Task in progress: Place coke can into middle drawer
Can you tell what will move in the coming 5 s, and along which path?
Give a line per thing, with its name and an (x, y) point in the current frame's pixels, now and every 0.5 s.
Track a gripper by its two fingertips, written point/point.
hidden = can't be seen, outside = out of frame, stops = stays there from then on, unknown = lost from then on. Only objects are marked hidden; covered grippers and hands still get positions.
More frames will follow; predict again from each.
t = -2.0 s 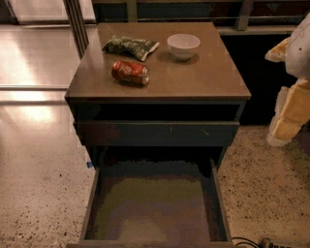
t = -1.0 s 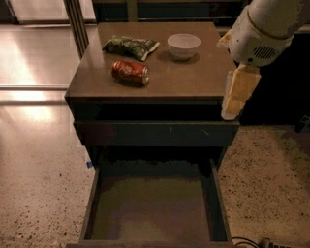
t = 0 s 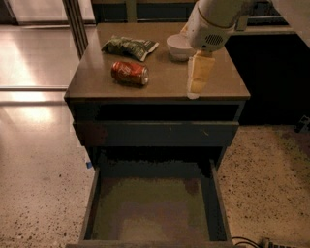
red coke can: (130, 73) (130, 73) (130, 73) (130, 73) (130, 73) (131, 74) (134, 75) (135, 73) (137, 66) (141, 76) (145, 86)
robot gripper: (193, 97)/(180, 37) (173, 93)/(163, 39) (154, 89)/(147, 40) (139, 87)/(134, 44) (134, 91)/(131, 49) (131, 91)/(129, 56) (129, 85)/(128, 67) (129, 84)/(128, 65) (131, 77)/(129, 59) (134, 88)/(130, 68) (138, 99)/(132, 77)

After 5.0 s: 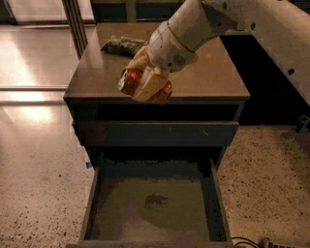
red coke can: (145, 86) (150, 94) (158, 115) (176, 149) (184, 177) (183, 185) (181, 209) (178, 205) (169, 196) (175, 204) (178, 210)
robot gripper: (138, 99)/(132, 77) (142, 107)/(136, 83) (149, 130)/(143, 103) (168, 163)/(161, 136) (178, 191)/(170, 166) (178, 198)/(171, 174) (175, 220)/(171, 198) (172, 217)/(168, 195) (164, 207)/(160, 186) (168, 214)/(166, 195) (171, 220)/(169, 201)

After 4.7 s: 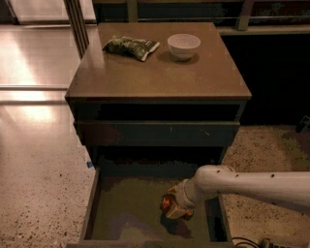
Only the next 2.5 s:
red coke can: (177, 207) (178, 211) (180, 215) stops
robot gripper: (170, 217)/(168, 198) (172, 221)/(170, 202) (173, 225)/(171, 206) (175, 229)/(173, 207) (176, 233)/(174, 201) (178, 237)/(175, 195)

